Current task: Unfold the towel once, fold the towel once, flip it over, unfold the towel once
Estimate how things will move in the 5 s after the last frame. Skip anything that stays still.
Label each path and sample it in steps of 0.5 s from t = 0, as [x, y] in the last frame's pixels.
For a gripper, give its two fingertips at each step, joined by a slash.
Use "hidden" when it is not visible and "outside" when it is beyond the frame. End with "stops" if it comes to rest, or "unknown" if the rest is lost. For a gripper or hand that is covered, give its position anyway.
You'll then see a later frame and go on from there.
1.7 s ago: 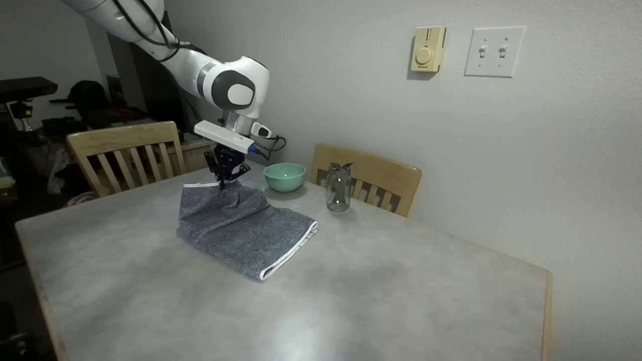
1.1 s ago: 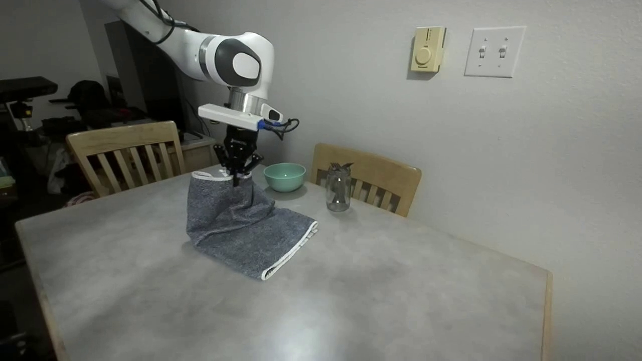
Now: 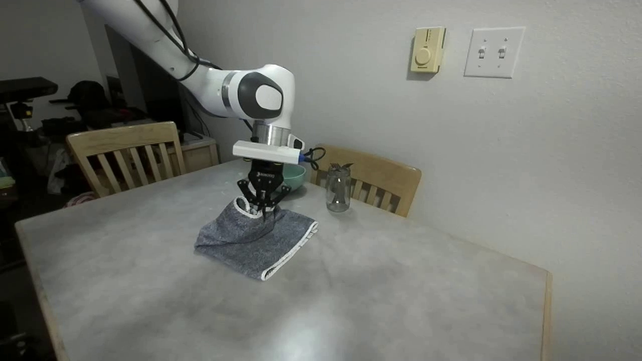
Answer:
gripper: [263, 221]/[260, 220] [266, 231]/[263, 230] [285, 232]/[261, 230] [270, 187]/[240, 185] [236, 180]/[227, 176] [239, 197]/[238, 197] [247, 216]/[247, 216] [258, 222]/[258, 222] [272, 225]/[272, 225] [287, 233]/[287, 233] [281, 209]/[281, 209]

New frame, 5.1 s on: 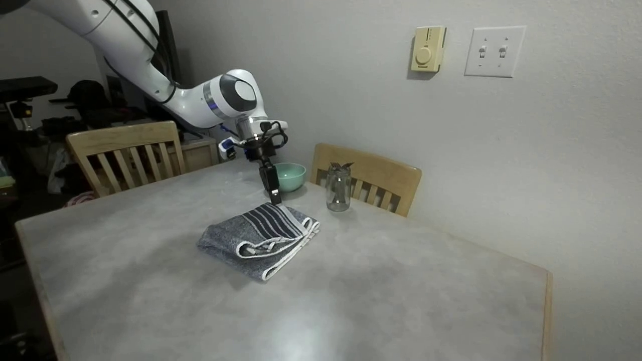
blue-gray striped towel: [260, 240] [260, 240] [260, 240] [260, 240] [259, 240] [256, 235] [249, 220] [248, 209] [251, 202] [244, 193] [229, 168]
gripper: [278, 203]/[276, 203] [261, 195]/[252, 191] [255, 202]/[247, 197] [247, 224]/[235, 219] [246, 228]/[234, 225] [242, 222]/[239, 221] [235, 207]/[232, 206] [238, 188]/[235, 187] [247, 179]/[244, 179] [240, 172]/[236, 172] [225, 147]/[222, 147]

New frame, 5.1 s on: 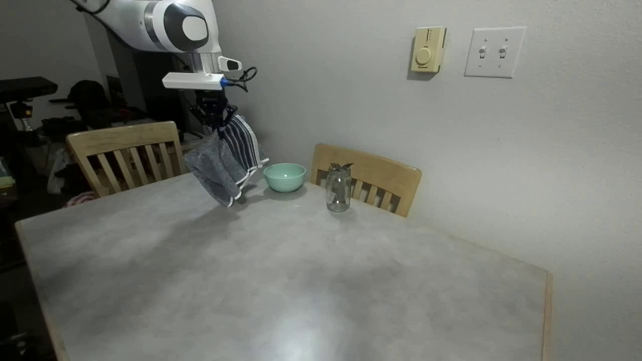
blue-gray striped towel: [225, 160] [220, 130] [208, 138] [191, 182] [186, 211] [186, 227] [190, 237] [197, 245] stops
gripper: [221, 136]/[218, 136] [212, 105]/[209, 104] [200, 117]/[197, 115] [186, 159]/[183, 157] [179, 216]/[176, 214] [192, 228]/[189, 226] [219, 213]/[205, 206] [219, 190]/[198, 182] [217, 210]/[204, 202] [216, 214]/[206, 207] [206, 212]/[199, 207]

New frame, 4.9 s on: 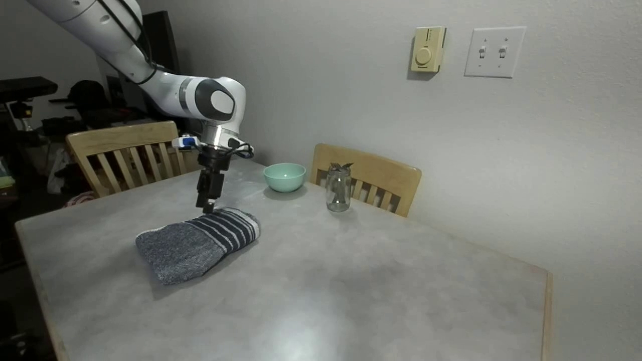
blue-gray striped towel: [197, 245] [197, 245] [197, 245] [197, 245] [197, 245] [199, 240] [204, 231] [210, 219] [215, 211] [220, 211] [220, 217]
gripper: [209, 213]/[201, 207] [189, 209]/[187, 208] [182, 220]/[184, 221] [178, 220]/[181, 224] [176, 224]/[179, 228] [183, 224]/[183, 225] [199, 206]/[199, 206] [210, 186]/[209, 186] [219, 177]/[217, 177] [236, 178]/[235, 178] [229, 187]/[228, 187]

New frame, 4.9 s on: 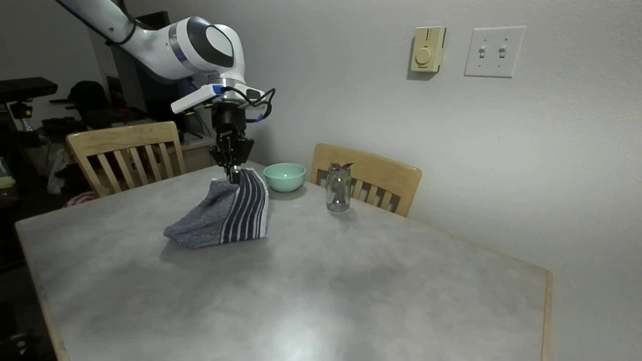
blue-gray striped towel: [223, 213] [211, 228] [204, 246] [204, 255] [204, 255] [204, 255] [204, 255] [204, 255] [204, 255] [205, 254] [209, 252]
gripper: [235, 183]/[234, 183] [195, 209]/[194, 209] [153, 246]/[161, 242] [168, 223]/[180, 220] [193, 225]/[196, 223] [195, 220]/[196, 219] [192, 206]/[195, 207] [194, 216]/[199, 220] [197, 225]/[200, 227] [203, 224]/[203, 225] [213, 215]/[212, 216]

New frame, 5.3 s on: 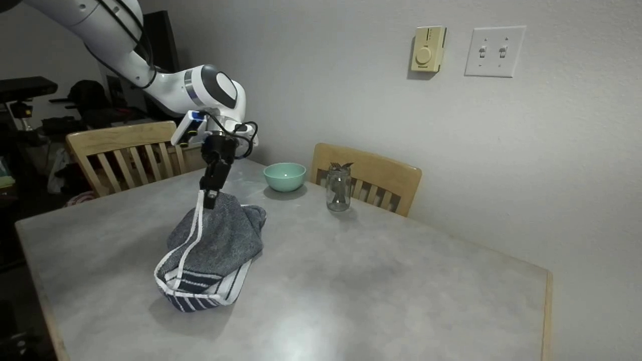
blue-gray striped towel: [211, 251] [211, 251] [204, 252] [192, 254] [157, 221] [168, 235] [181, 248] [187, 254] stops
gripper: [209, 209]/[208, 210] [207, 206]/[206, 207] [209, 195]/[209, 196] [184, 176]/[186, 177] [141, 129]/[144, 131] [152, 144]/[155, 144] [194, 187]/[195, 186] [207, 193]/[208, 191] [215, 205]/[205, 200] [217, 212]/[202, 205] [213, 206]/[197, 199]

